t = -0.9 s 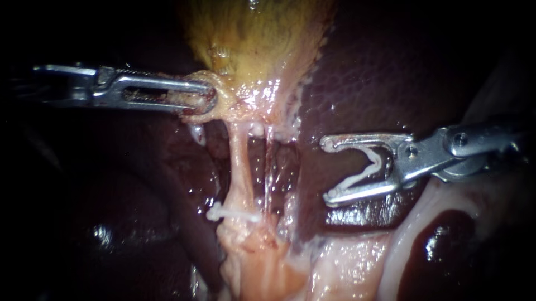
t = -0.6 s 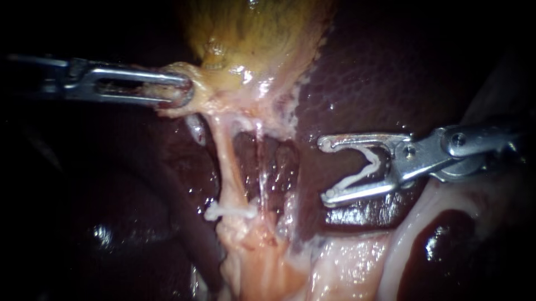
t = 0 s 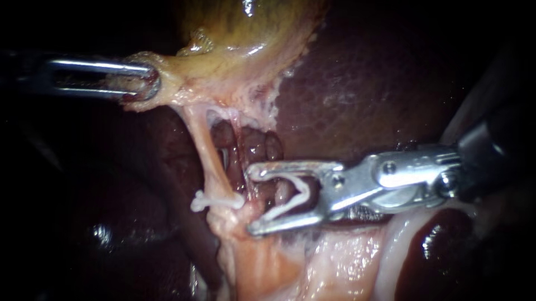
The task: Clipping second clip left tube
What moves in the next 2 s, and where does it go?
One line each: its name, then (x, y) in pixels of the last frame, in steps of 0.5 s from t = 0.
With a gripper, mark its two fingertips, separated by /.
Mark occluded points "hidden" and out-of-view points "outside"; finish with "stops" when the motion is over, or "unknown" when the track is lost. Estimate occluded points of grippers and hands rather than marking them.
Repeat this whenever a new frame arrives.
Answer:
white surgical clip: (281, 197) (249, 177) (218, 203) (215, 209) (212, 215)
right gripper: (249, 171)/(250, 230) (222, 153)/(217, 204) (185, 178)/(185, 235) (182, 195)/(182, 231) (178, 212)/(180, 227)

